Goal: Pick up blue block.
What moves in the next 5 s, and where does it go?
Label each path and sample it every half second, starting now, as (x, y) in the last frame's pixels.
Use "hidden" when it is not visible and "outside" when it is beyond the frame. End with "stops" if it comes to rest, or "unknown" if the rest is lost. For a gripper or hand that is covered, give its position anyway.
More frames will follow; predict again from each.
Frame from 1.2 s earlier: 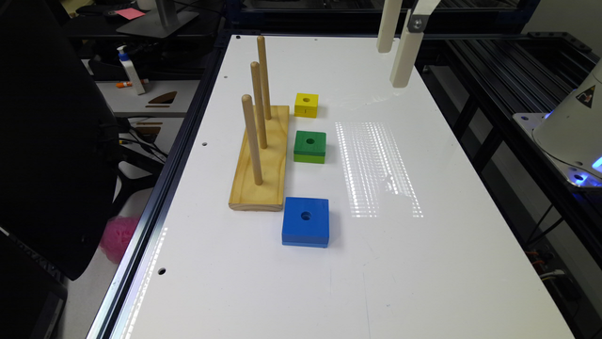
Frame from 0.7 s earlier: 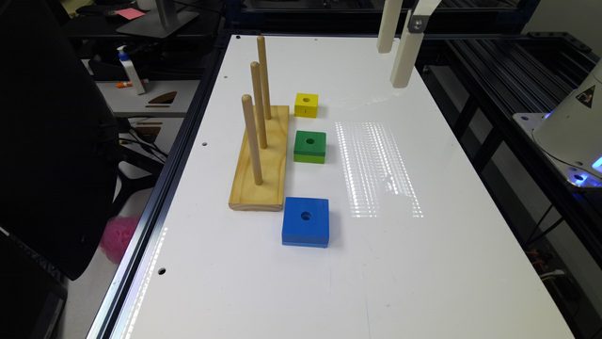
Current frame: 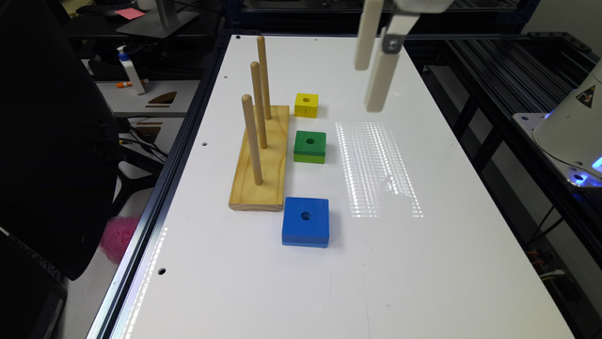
gripper: (363, 79) (344, 104) (344, 109) (338, 129) (329, 166) (327, 180) (326, 191) (308, 198) (306, 201) (305, 212) (304, 212)

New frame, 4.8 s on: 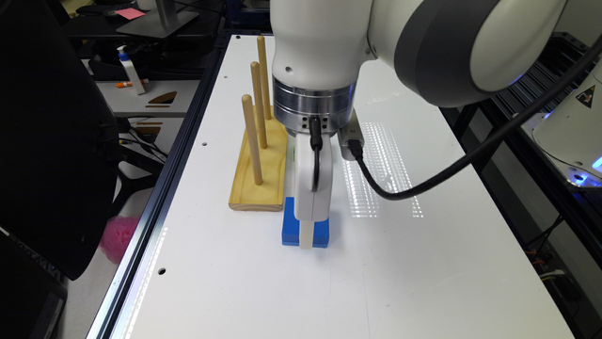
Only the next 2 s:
blue square block: (306, 222) (306, 221) (307, 215) (308, 202) (308, 189)
gripper: (304, 211) (304, 217) (301, 217) (301, 213) (302, 188)

